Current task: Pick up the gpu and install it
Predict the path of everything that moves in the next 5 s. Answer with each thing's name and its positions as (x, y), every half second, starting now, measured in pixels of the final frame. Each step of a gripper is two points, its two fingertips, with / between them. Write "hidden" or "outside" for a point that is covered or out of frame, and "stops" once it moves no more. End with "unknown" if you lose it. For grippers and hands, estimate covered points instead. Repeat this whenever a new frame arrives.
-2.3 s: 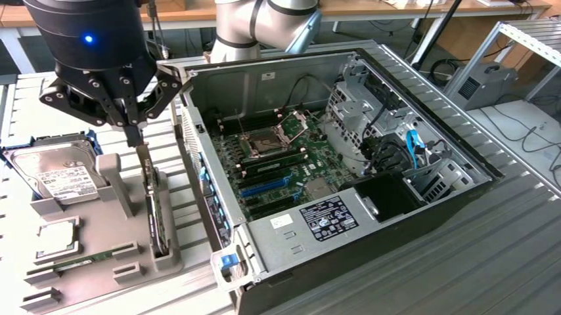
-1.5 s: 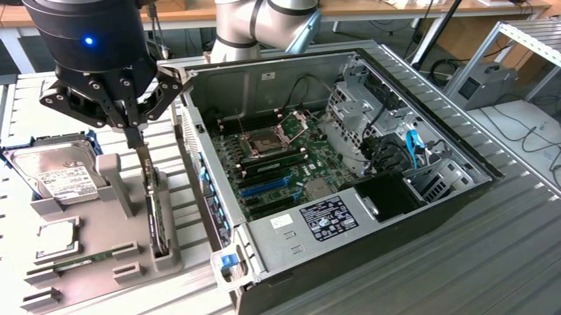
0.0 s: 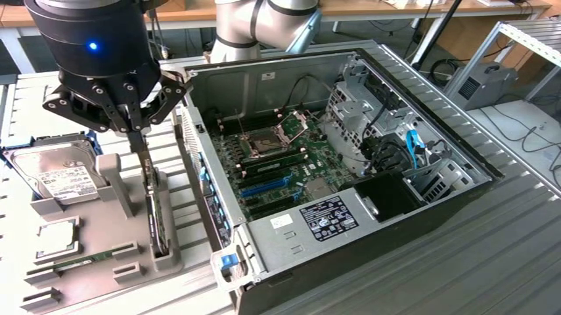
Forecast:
gripper: (141, 148)/(141, 148) (143, 150)/(142, 150) (144, 152)/(143, 152) (144, 154)/(144, 154) (145, 155)/(144, 155) (145, 157)/(145, 157) (146, 159)/(146, 159) (147, 160)/(146, 160) (147, 163)/(147, 164) (148, 166)/(148, 167) (149, 169)/(148, 169)

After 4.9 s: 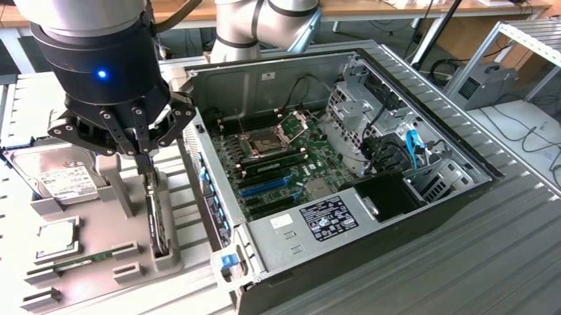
gripper: (149, 169)/(148, 169) (149, 169)/(148, 169) (149, 169)/(148, 169) (150, 169)/(147, 169) (159, 167)/(138, 171) (163, 166)/(134, 172) (163, 168)/(134, 174) (163, 169)/(134, 175) stops

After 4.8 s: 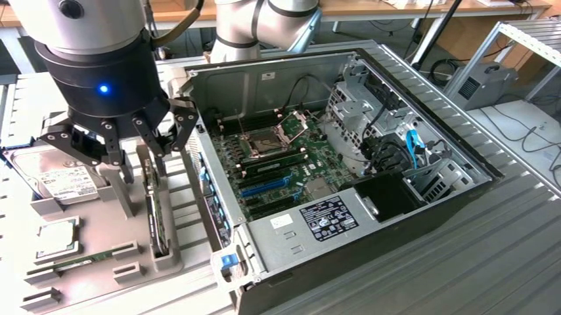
gripper: (163, 172)/(134, 178) (162, 173)/(134, 179) (162, 174)/(134, 180) (162, 175)/(133, 181) (161, 176)/(133, 182) (160, 178)/(132, 184) (160, 179)/(131, 185) (159, 180)/(131, 186) (158, 182)/(130, 188) stops

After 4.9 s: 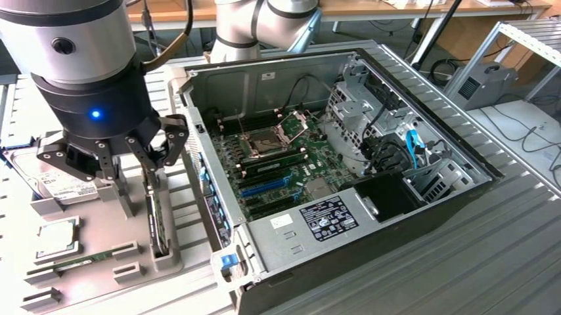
gripper: (156, 184)/(128, 190) (155, 186)/(127, 192) (154, 187)/(126, 193) (154, 188)/(126, 194) (153, 189)/(125, 195) (152, 191)/(125, 197) (151, 192)/(124, 198) (150, 193)/(123, 199) stops

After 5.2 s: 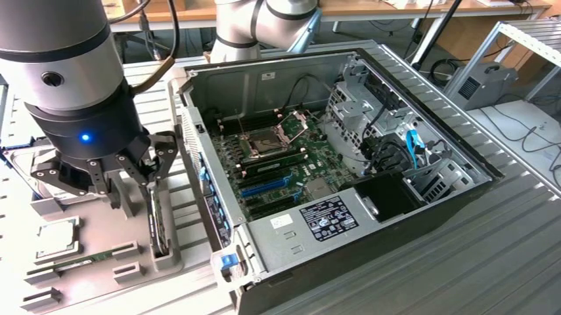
gripper: (148, 196)/(121, 203) (147, 198)/(120, 204) (146, 199)/(119, 205) (145, 201)/(118, 207) (144, 202)/(117, 208) (143, 203)/(117, 209) (143, 204)/(116, 210) stops

